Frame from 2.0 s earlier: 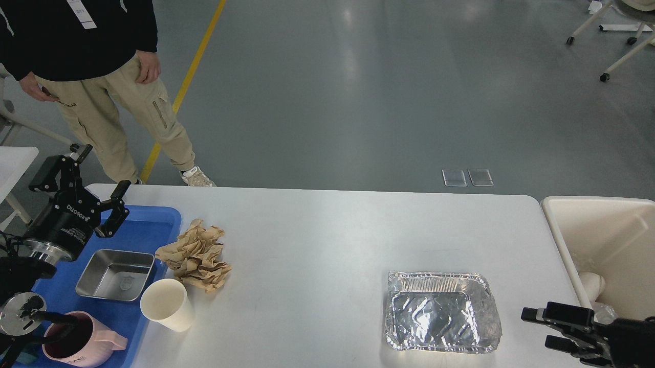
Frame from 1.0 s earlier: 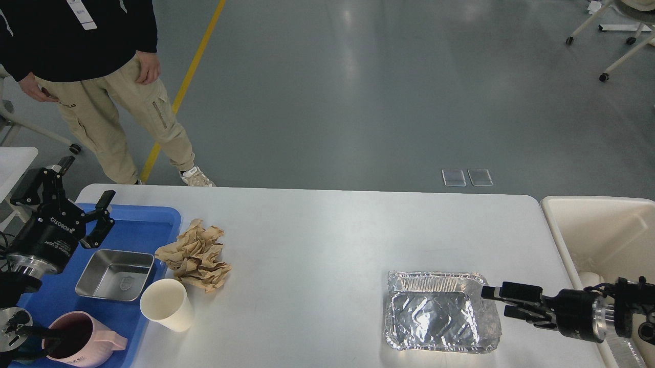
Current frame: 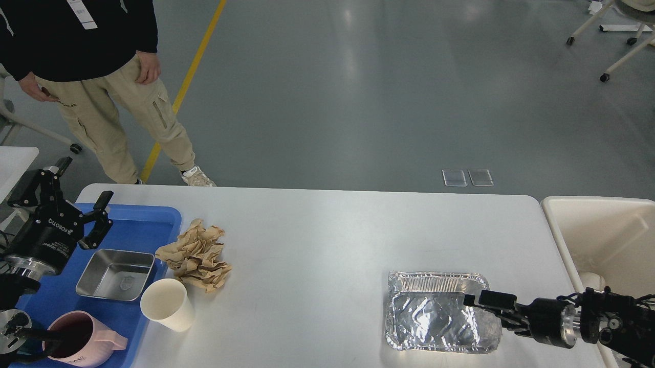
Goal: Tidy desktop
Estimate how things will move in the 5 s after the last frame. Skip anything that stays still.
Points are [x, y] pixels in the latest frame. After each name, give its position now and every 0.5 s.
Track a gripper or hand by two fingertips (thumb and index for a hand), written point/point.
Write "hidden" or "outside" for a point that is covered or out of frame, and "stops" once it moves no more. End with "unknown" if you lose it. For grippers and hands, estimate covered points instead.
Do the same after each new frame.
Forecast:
aluminum foil tray: [442, 312] [442, 312] [416, 309] [421, 326] [453, 268] [462, 231] [439, 223] [408, 221] [409, 219] [423, 214] [432, 215]
robot's left gripper: [72, 158]/[109, 189] [66, 157]/[104, 188] [56, 159]/[96, 190] [54, 159]/[95, 189] [57, 157]/[97, 187] [64, 151]/[101, 182] [74, 140]/[107, 173] stops
robot's right gripper: [461, 298]/[483, 314] [454, 311]/[470, 321] [448, 324]/[448, 324] [452, 326]/[452, 326] [484, 261]/[484, 261] [507, 244]/[507, 244] [474, 225]/[474, 225] [439, 209]/[439, 209] [444, 208]/[444, 208] [459, 206]/[459, 206] [471, 210]/[471, 210]

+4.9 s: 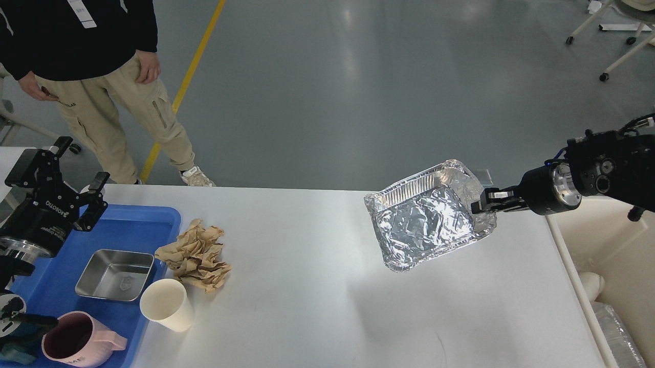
aluminum foil tray: [430, 215] [440, 216] [445, 211] [442, 209] [438, 204] [442, 199] [441, 190] [441, 184] [444, 182] [450, 180] [455, 178]
robot's left gripper: [71, 137]/[105, 170] [72, 137]/[105, 170] [80, 140]/[111, 173] [82, 139]/[112, 172] [93, 159]/[106, 195] [84, 195]/[55, 216] [53, 195]/[14, 209] [95, 267]/[59, 264] [134, 285]/[103, 272] [150, 284]/[120, 273] [164, 291]/[137, 281]
robot's right gripper: [468, 208]/[468, 208] [483, 215]/[483, 215] [481, 214]/[481, 214] [481, 224]/[481, 224] [478, 222]/[478, 222] [485, 216]/[485, 216] [480, 207]/[480, 207] [481, 206]/[481, 206] [483, 203]/[483, 203] [490, 202]/[490, 202] [495, 202]/[495, 202]

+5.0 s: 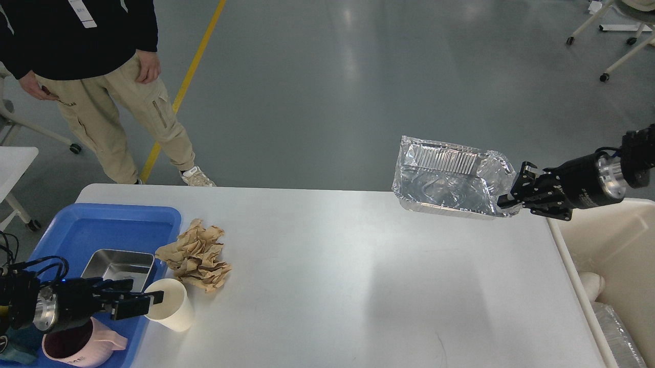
aluminum foil tray: [454, 178] [460, 178] [460, 179] [456, 184] [430, 187] [416, 187] [411, 192] [405, 196] [406, 194] [408, 192] [411, 191]
white paper cup: [168, 305] [168, 305] [166, 315] [158, 270] [167, 186] [239, 152] [329, 164] [419, 176] [440, 175] [448, 171] [451, 171]
robot's left gripper: [163, 291]/[136, 281] [167, 295]/[153, 289] [163, 303]/[159, 301] [153, 269]/[151, 268] [155, 169]/[153, 169] [243, 80]/[241, 80] [366, 113]/[363, 110] [416, 143]/[412, 139] [438, 142]/[418, 127] [449, 91]/[419, 81] [285, 52]/[253, 64]
robot's right gripper: [494, 202]/[494, 202] [499, 202]/[499, 202] [500, 202]/[500, 202] [498, 206]/[498, 206] [468, 205]/[468, 205] [450, 214]/[450, 214] [444, 215]/[444, 215] [443, 212]/[443, 212] [446, 214]/[446, 214] stops

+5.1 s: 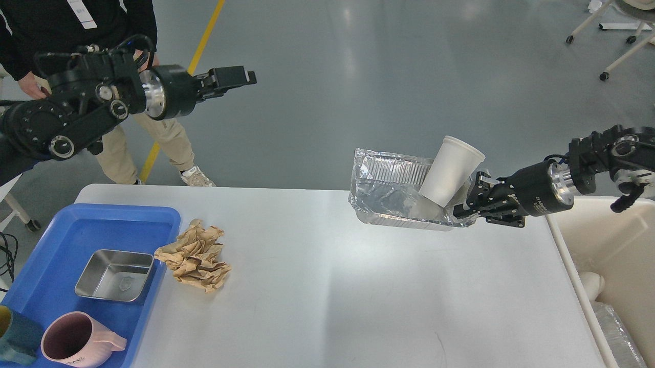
aluminum foil tray: [411, 190] [415, 189] [416, 188] [420, 185] [420, 183] [420, 181] [420, 180] [430, 176] stops
white paper cup: [451, 171] [455, 170] [455, 168] [460, 165] [460, 163] [461, 161] [461, 160] [472, 157] stops
crumpled brown paper: [195, 257] [195, 257] [195, 257] [195, 257] [195, 257] [195, 257] [195, 257] [195, 257] [196, 257] [191, 240] [226, 188]
robot's left gripper: [262, 69]/[230, 81] [134, 167]/[100, 182] [82, 244]/[47, 270] [95, 251]/[61, 274] [131, 228]/[93, 228] [150, 242]/[117, 223] [178, 249]/[152, 226] [189, 258]/[171, 239] [175, 266]/[175, 266] [178, 254]/[178, 254] [182, 216]/[180, 216]
robot's right gripper: [450, 211]/[450, 211] [455, 211]/[455, 211] [455, 209]/[455, 209] [458, 207]/[458, 207] [461, 207]/[461, 207] [459, 203]/[459, 203] [458, 202]/[458, 202] [468, 199]/[468, 199] [468, 200]/[468, 200] stops

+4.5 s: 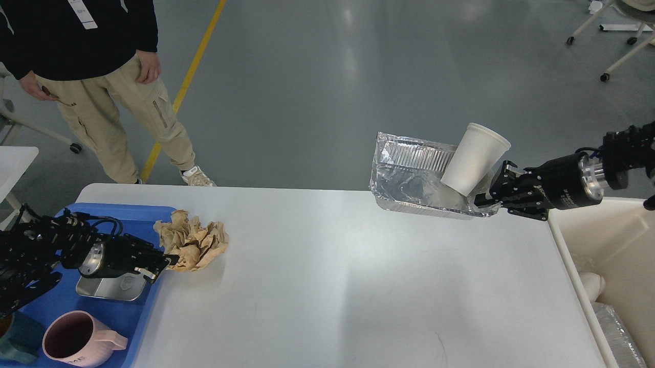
aluminum foil tray: [433, 177] [433, 178] [433, 178] [433, 177] [432, 175] [434, 175] [436, 176] [445, 178] [464, 175] [507, 172] [561, 188]
white paper cup: [475, 158] [475, 160] [475, 161] [475, 159] [473, 157] [475, 158] [480, 157] [492, 162] [513, 161] [566, 168] [607, 182]
crumpled brown paper: [190, 241] [226, 189] [261, 136] [313, 88] [381, 104] [454, 120] [434, 169] [445, 172] [464, 169] [510, 166] [565, 181]
human hand on the left: [49, 93]/[58, 100] [42, 89]/[46, 97] [34, 85]/[34, 94] [31, 74]/[29, 86] outside outside outside outside outside outside outside
human hand on the right: [136, 81]/[144, 84] [138, 78]/[145, 83] [139, 75]/[147, 82] [146, 61]/[160, 70] outside outside outside outside outside outside outside
robot's left gripper: [178, 255]/[178, 255] [182, 216]/[181, 216] [220, 171]/[218, 171] [304, 107]/[302, 107] [384, 124]/[381, 123] [439, 140]/[430, 135] [428, 149]/[395, 134] [364, 57]/[343, 78] [212, 69]/[223, 102] [148, 97]/[176, 130] [121, 117]/[157, 145]
robot's right gripper: [471, 200]/[471, 200] [472, 202]/[472, 202] [470, 203]/[470, 203] [470, 202]/[470, 202] [467, 197]/[467, 197] [471, 195]/[471, 195] [472, 196]/[472, 196] [484, 199]/[484, 199] [491, 203]/[491, 203] [538, 200]/[538, 200] [596, 231]/[596, 231]

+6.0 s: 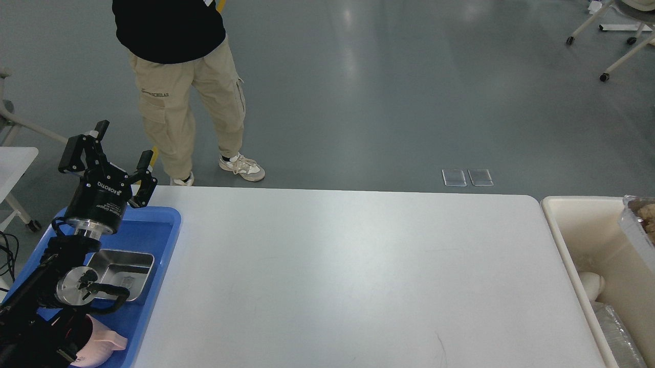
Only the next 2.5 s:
aluminum foil tray: [653, 233] [616, 303] [611, 317] [613, 319] [612, 318] hidden
crumpled brown paper: [651, 221] [617, 293] [619, 337] [620, 338] [619, 337] hidden
robot's left gripper: [109, 121]/[148, 149] [109, 126]/[149, 153] [113, 128]/[151, 155] [111, 127]/[149, 155] [96, 126]/[137, 153] [82, 126]/[127, 150]
robot's right gripper: outside outside outside [544, 138]/[537, 180] [502, 90]/[470, 129] [473, 143]/[434, 170]

